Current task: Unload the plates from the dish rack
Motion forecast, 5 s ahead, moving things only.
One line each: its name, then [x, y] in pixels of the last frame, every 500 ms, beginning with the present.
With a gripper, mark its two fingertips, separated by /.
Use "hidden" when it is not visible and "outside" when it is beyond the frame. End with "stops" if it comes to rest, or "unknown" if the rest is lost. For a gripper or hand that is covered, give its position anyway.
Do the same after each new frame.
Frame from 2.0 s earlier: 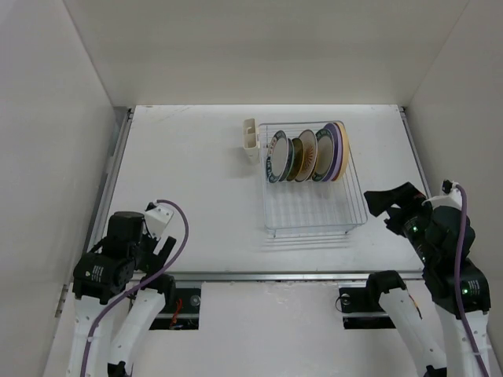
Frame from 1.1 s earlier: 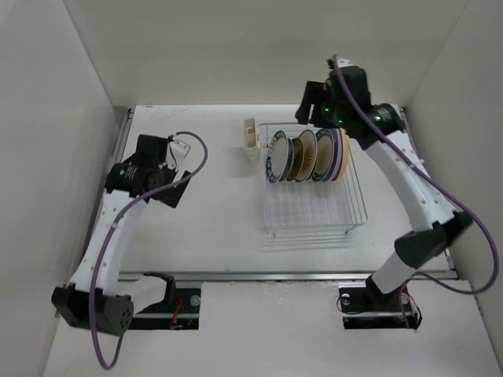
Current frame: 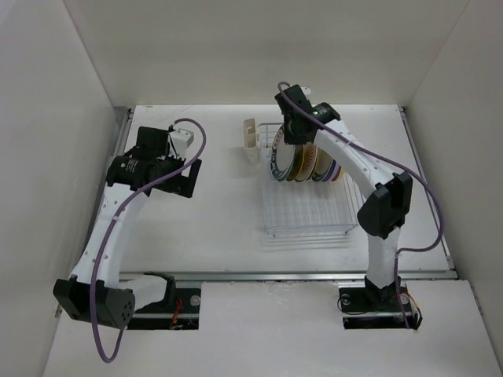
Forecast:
white plate with green lettered rim: [283, 152] [269, 157] [229, 181] [223, 185] [212, 185] [194, 190] [189, 191] stops
small blue-green patterned plate: [286, 159] [285, 159] [284, 159] [284, 159] [284, 159] [285, 159] [285, 159] [292, 143] [251, 171] [234, 204] [219, 233]
robot's left gripper: [162, 180]/[193, 189] [187, 173]/[213, 184] [191, 176]/[213, 179] [212, 180]/[213, 180] [193, 179]/[194, 178] [177, 189]/[179, 188] [164, 194]/[173, 187] [146, 179]/[161, 170] [137, 188]/[155, 182] [135, 192]/[155, 186] [134, 194]/[154, 189]
robot's right gripper: [294, 140]/[294, 140] [283, 147]/[283, 147] [243, 170]/[243, 170] [240, 175]/[240, 175] [236, 160]/[250, 162] [283, 141]/[292, 143] [293, 161]/[294, 161] [303, 143]/[303, 143] [240, 205]/[240, 205] [225, 228]/[235, 224] [240, 187]/[260, 184]

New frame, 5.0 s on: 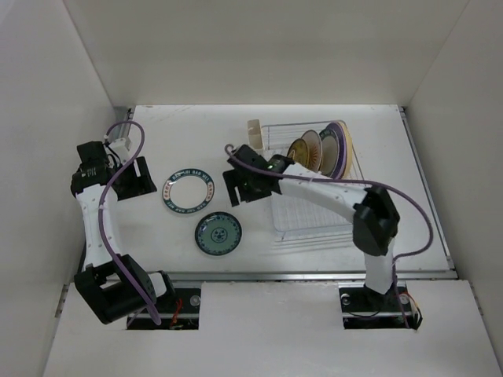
small yellow plate with dark rim: [297, 160] [297, 160] [297, 160] [295, 160] [266, 162] [222, 226] [219, 231] stops
white plate with orange sunburst: [308, 156] [308, 156] [308, 156] [308, 156] [308, 156] [308, 156] [308, 156] [308, 156] [308, 156] [308, 156] [318, 133]
robot's left gripper: [134, 194]/[154, 189] [134, 195]/[154, 190] [134, 198]/[155, 193] [135, 200]/[155, 195] [134, 199]/[155, 194] [133, 200]/[154, 194] [133, 200]/[153, 195] [133, 200]/[154, 195] [133, 201]/[154, 196] [135, 201]/[156, 196] [145, 189]/[169, 185]
robot's right gripper: [234, 202]/[254, 197] [290, 145]/[302, 148] [303, 156]/[313, 158] [310, 160]/[310, 160] [289, 157]/[289, 157] [239, 219]/[239, 219] [232, 225]/[249, 218] [318, 124]/[335, 130] [318, 147]/[324, 148] [322, 151]/[322, 151] [337, 130]/[337, 130]

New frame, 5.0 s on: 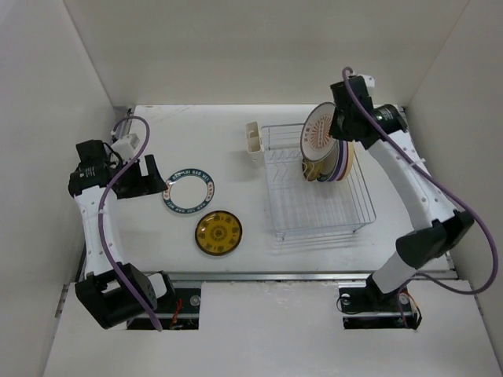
white plate with orange sunburst: [320, 132] [244, 152] [208, 173] [198, 175] [175, 180] [180, 186] [184, 190] stops
small yellow plate with dark rim: [313, 160] [313, 160] [313, 160] [313, 160] [313, 160] [313, 160] [313, 160] [313, 160] [315, 157] [298, 163] [260, 196]
robot's left gripper: [143, 190]/[167, 187] [181, 176]/[197, 175] [189, 179]/[197, 177] [185, 181]/[186, 181] [161, 186]/[162, 185] [167, 191]/[173, 188] [157, 190]/[180, 186] [158, 188]/[182, 186] [156, 185]/[181, 184] [141, 182]/[168, 179] [134, 198]/[161, 191]
robot's right gripper: [337, 131]/[337, 131] [263, 149]/[263, 149] [227, 169]/[227, 169] [220, 167]/[228, 168] [245, 141]/[262, 142] [282, 144]/[305, 147] [312, 148]/[334, 153] [317, 155]/[325, 156] [322, 156]/[322, 156] [323, 131]/[323, 131] [236, 207]/[236, 207]

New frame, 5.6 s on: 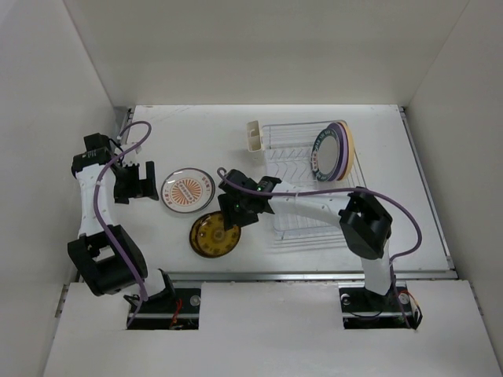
white plate with green lettered rim: [325, 155] [325, 155] [325, 155] [325, 154] [321, 148] [298, 125] [230, 164] [193, 189] [189, 190] stops
robot's left gripper: [129, 201]/[158, 198] [129, 202]/[158, 198] [138, 178]/[165, 179] [143, 185]/[169, 183] [140, 184]/[166, 183] [156, 182]/[179, 183] [143, 184]/[170, 182] [126, 187]/[157, 182] [125, 187]/[156, 182] [125, 187]/[156, 182] [140, 179]/[167, 174]
robot's right gripper: [224, 229]/[239, 226] [227, 218]/[247, 214] [334, 123]/[346, 127] [333, 142]/[342, 144] [333, 149]/[333, 149] [313, 126]/[313, 126] [220, 167]/[220, 167] [201, 187]/[212, 189] [196, 198]/[214, 197] [205, 199]/[224, 195] [304, 114]/[322, 118]

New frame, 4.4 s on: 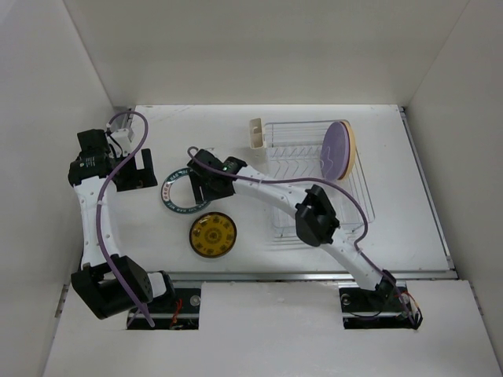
purple plate: [335, 151] [335, 151] [335, 151] [335, 151] [335, 151] [335, 151] [335, 145] [332, 117] [270, 126] [217, 146] [199, 154]
robot's left gripper: [125, 187]/[156, 182] [136, 181]/[165, 176] [135, 180]/[164, 175] [136, 182]/[164, 178] [135, 183]/[164, 179] [135, 184]/[164, 180] [135, 184]/[164, 180] [138, 185]/[166, 182] [159, 167]/[182, 168] [172, 165]/[190, 164] [182, 162]/[185, 162]
robot's right gripper: [200, 201]/[219, 196] [273, 121]/[296, 124] [331, 143]/[338, 143] [343, 141]/[350, 142] [343, 142]/[347, 143] [346, 143]/[349, 143] [350, 141]/[350, 141] [361, 118]/[361, 118] [305, 123]/[305, 123] [239, 145]/[239, 145] [229, 155]/[229, 155]

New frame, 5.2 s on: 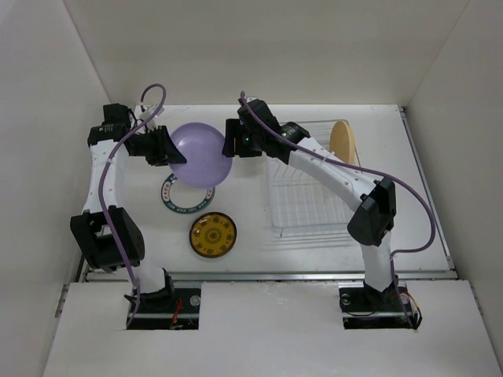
purple plate: [199, 155] [169, 129] [168, 133] [170, 137] stops
plain tan plate: [342, 149] [342, 149] [342, 149] [342, 149] [341, 146] [346, 130] [339, 132] [331, 127] [278, 120] [231, 134] [221, 136]
white wire dish rack: [317, 178] [317, 178] [317, 178] [317, 178] [314, 177] [314, 167] [301, 167] stops
cream cutlery holder: hidden [258, 140] [258, 140] [258, 140] [255, 138] [253, 132] [245, 153] [221, 164] [219, 167] stops
robot's left gripper: [183, 161]/[185, 160] [159, 139]/[161, 136] [159, 144]/[161, 141] [154, 154]/[164, 139] [139, 165]/[157, 148] [153, 145]/[176, 135] [174, 147]/[195, 142] [173, 150]/[195, 146] [192, 152]/[209, 154] [195, 150]/[211, 151] [197, 148]/[199, 147]
robot's right gripper: [223, 151]/[238, 151] [276, 100]/[303, 108] [328, 121]/[354, 131] [337, 140]/[361, 147] [358, 147]/[358, 147] [355, 131]/[357, 131] [360, 139]/[361, 139] [352, 136]/[352, 136] [285, 126]/[286, 126] [254, 139]/[255, 139] [246, 140]/[250, 140]

